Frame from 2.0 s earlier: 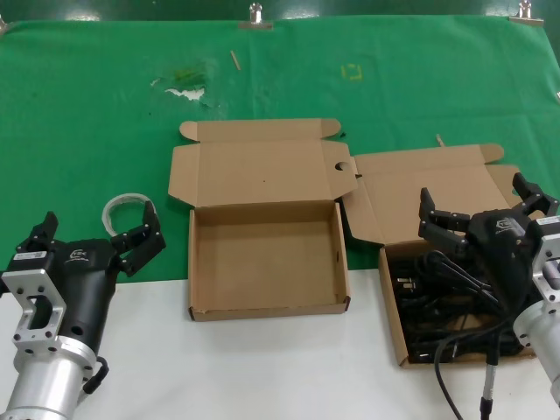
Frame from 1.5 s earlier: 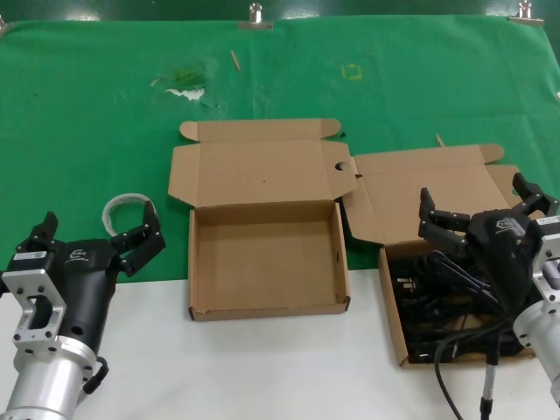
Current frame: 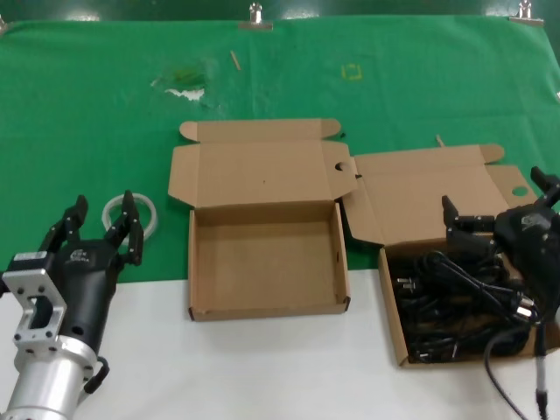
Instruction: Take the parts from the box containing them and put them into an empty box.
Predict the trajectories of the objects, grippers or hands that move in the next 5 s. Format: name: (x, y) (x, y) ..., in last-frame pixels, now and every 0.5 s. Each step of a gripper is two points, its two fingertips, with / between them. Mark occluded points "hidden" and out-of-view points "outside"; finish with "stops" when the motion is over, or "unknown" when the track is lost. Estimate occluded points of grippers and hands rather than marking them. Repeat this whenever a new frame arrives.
robot's left gripper: (83, 199)/(126, 194) (95, 195)/(115, 193) (101, 194)/(109, 193) stops
robot's right gripper: (446, 200)/(531, 171) (422, 166)/(495, 105) (414, 217)/(453, 134) (427, 297)/(441, 212) (470, 340)/(461, 253) (501, 351)/(481, 262) (461, 313)/(470, 238) (449, 311)/(457, 236) (433, 312)/(440, 240) (441, 300)/(446, 239) (440, 285)/(444, 251)

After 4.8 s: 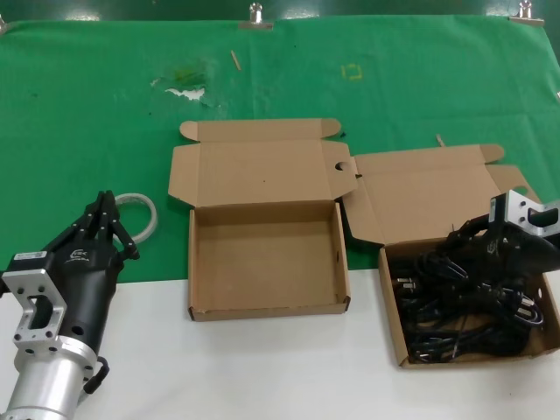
bundled black power cord: (479, 288) (478, 283) (468, 275) (421, 254) (359, 236) (294, 229) (259, 230) (263, 235) (258, 240) stops
robot's right gripper: (441, 291)/(446, 246) (439, 275)/(441, 256) (437, 272)/(437, 263) (403, 246)/(403, 237) (320, 235)/(320, 226) (249, 230)/(249, 221) (223, 235)/(223, 226) (228, 237)/(228, 228) (227, 239)/(227, 224) (230, 251)/(229, 211) (223, 251)/(232, 190)

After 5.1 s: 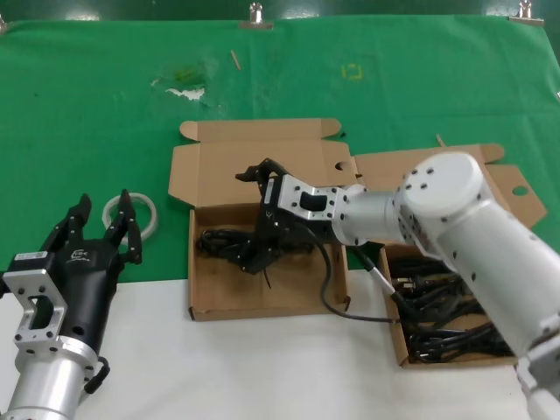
robot's left gripper: (93, 196)/(117, 193) (73, 202)/(134, 196) (62, 208)/(143, 200) (54, 212)/(148, 203) stops
robot's right gripper: (222, 250)/(236, 185) (236, 233)/(276, 166) (279, 213)/(339, 160) (347, 199)/(423, 165) (426, 191)/(514, 176) (434, 191)/(523, 177) stops

